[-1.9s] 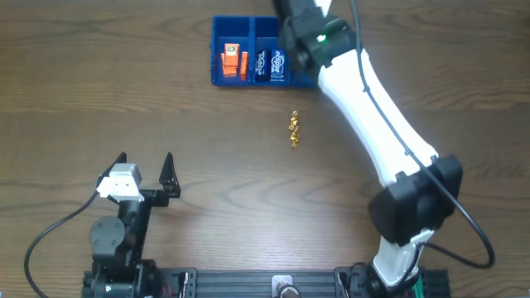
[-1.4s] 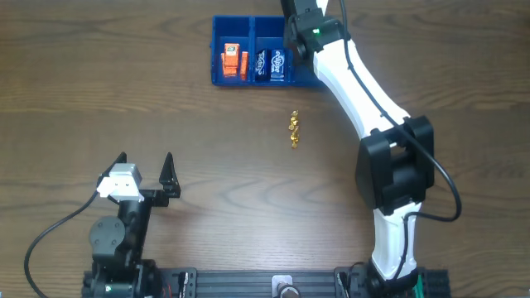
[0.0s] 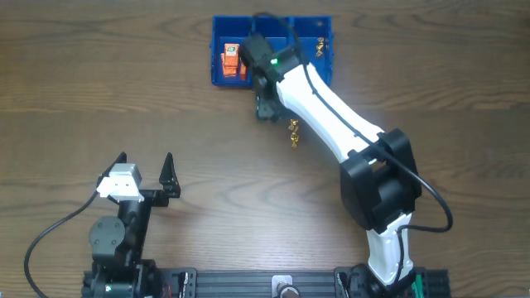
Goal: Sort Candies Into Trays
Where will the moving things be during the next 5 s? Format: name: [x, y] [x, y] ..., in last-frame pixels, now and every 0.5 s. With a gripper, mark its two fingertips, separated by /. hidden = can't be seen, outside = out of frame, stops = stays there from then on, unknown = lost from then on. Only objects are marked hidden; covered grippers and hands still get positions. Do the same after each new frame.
robot's right gripper: [273, 115]/[303, 114] [279, 139]/[306, 140] [287, 137]/[299, 137] [291, 138]/[297, 139] [297, 92]/[304, 92] [309, 30]/[315, 31] [292, 33]/[330, 35] [288, 73]/[328, 71] [277, 111]/[315, 111] [275, 124]/[309, 125] [281, 119]/[312, 122]

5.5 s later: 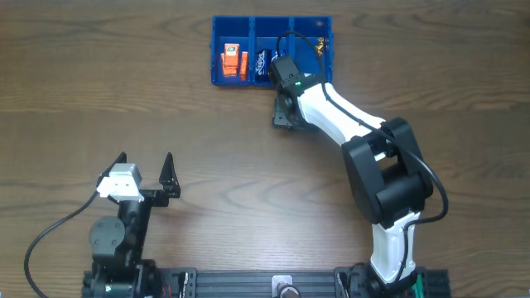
robot's right gripper: [284, 119]/[308, 122] [289, 119]/[301, 121] [292, 119]/[297, 119] [296, 99]/[302, 100] [321, 26]/[328, 27] [318, 32]/[325, 32] [300, 32]/[341, 32] [369, 4]/[424, 10] [409, 110]/[461, 121] [374, 149]/[422, 149] [363, 152]/[407, 150]

